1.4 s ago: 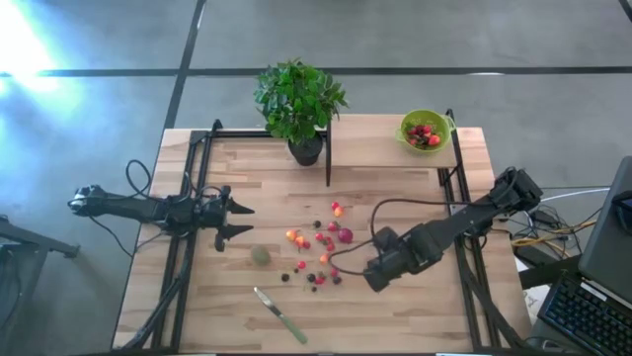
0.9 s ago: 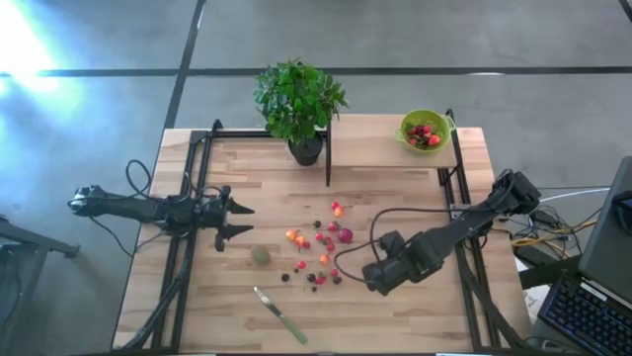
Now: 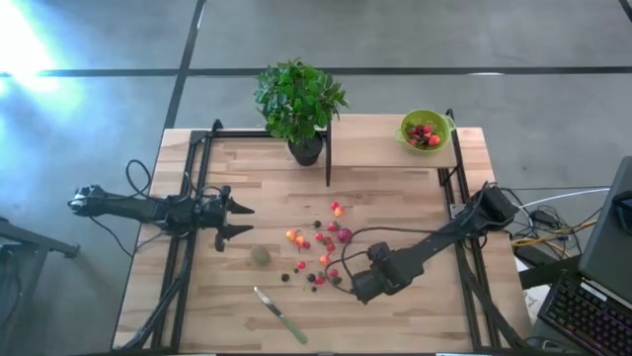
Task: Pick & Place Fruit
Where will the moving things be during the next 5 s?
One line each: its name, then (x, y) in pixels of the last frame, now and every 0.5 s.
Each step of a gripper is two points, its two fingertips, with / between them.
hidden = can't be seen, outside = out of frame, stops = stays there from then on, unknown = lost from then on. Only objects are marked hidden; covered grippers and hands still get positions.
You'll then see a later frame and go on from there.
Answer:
yellow pear: hidden hidden hidden hidden hidden (381, 236) (392, 180) (411, 140) (419, 126) hidden hidden
robot's right gripper: (376, 280)/(394, 273) (372, 280)/(390, 273) (374, 281)/(389, 275) (375, 281)/(386, 276) (376, 278)/(387, 273) (378, 250)/(390, 245) (379, 185)/(390, 181) (397, 141)/(409, 139) (411, 127)/(423, 124) stops

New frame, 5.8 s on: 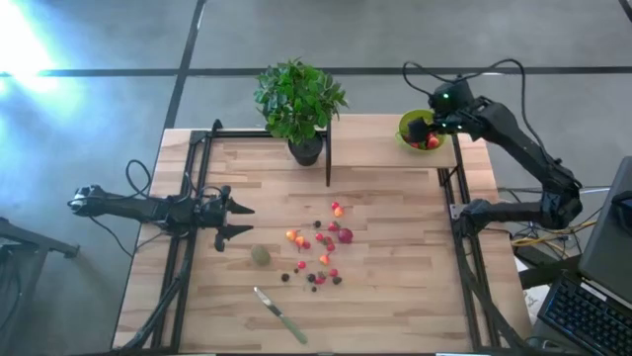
robot's right gripper: (413, 127)/(431, 120) (399, 132)/(407, 122) (384, 167)/(384, 152) (357, 211)/(357, 194) (345, 228)/(349, 213) (343, 231)/(351, 217) (341, 238)/(353, 222) (339, 244)/(351, 226) (340, 242)/(350, 227) stops

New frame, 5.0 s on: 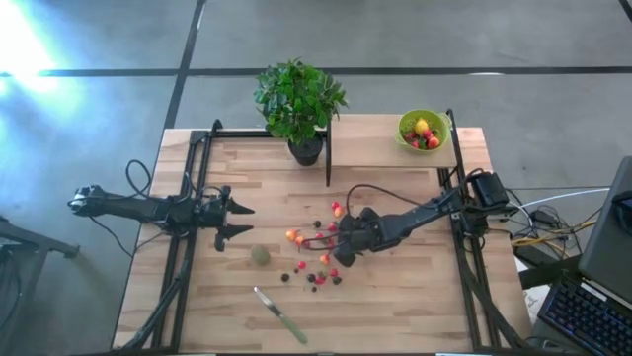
purple plum: hidden (370, 189) (389, 160) (411, 135) (421, 131) (429, 131) hidden (428, 138) hidden (428, 138) (428, 138)
robot's right gripper: (340, 239)/(347, 229) (351, 223)/(358, 212) (378, 164)/(387, 155) (403, 135)/(414, 129) (416, 133)/(427, 127) (423, 132)/(436, 127) (421, 130)/(437, 123) (410, 122)/(427, 112) (380, 144)/(389, 132) (351, 188)/(356, 171) (339, 202)/(346, 188)

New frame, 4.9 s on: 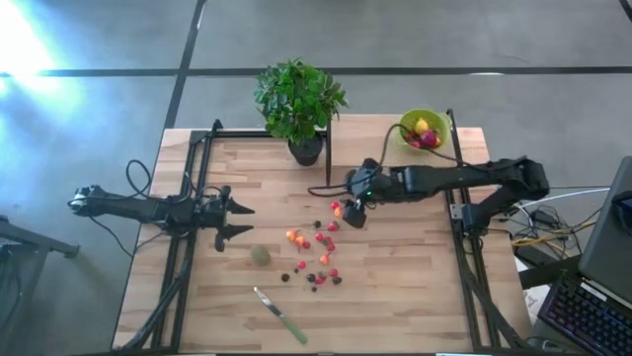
yellow-orange cherry: (339, 212) hidden hidden hidden hidden hidden hidden hidden hidden hidden (410, 131)
robot's right gripper: (341, 200)/(347, 185) (333, 212)/(341, 199) (333, 217)/(343, 203) (335, 218)/(343, 206) (338, 215)/(345, 205) (338, 215)/(344, 206) (339, 215)/(344, 207) (341, 214)/(344, 208) (349, 209)/(353, 203) (369, 173)/(374, 167) (401, 137)/(408, 133)

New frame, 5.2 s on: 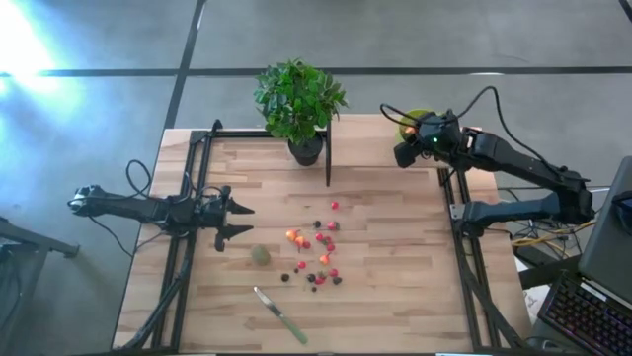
robot's right gripper: (405, 135)/(412, 130) (406, 135)/(413, 131) (406, 136)/(416, 130) (398, 135)/(409, 126) (375, 148)/(382, 139) (361, 166)/(366, 158) (354, 187)/(358, 176) (347, 204)/(350, 191) (329, 202)/(334, 192) (330, 202)/(338, 191) (330, 208)/(339, 195)

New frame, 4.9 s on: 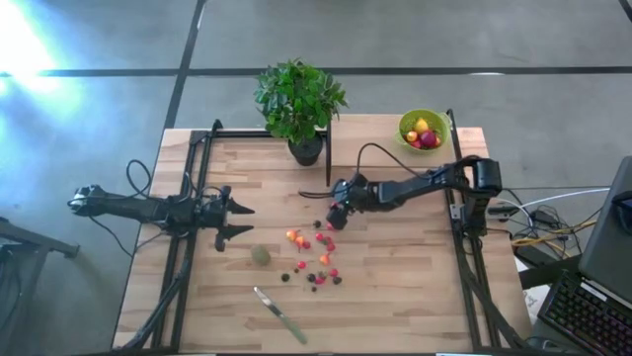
red cherry: (335, 205) (335, 205) hidden hidden (358, 189) (377, 169) (407, 136) (414, 135) stops
robot's right gripper: (329, 207)/(339, 194) (330, 208)/(337, 198) (333, 206)/(336, 203) (334, 208)/(336, 204) (342, 203)/(345, 198) (377, 160)/(381, 155) (402, 134)/(407, 131) (413, 129)/(418, 127) (411, 130)/(422, 125) (387, 138)/(396, 130) (357, 186)/(359, 176)

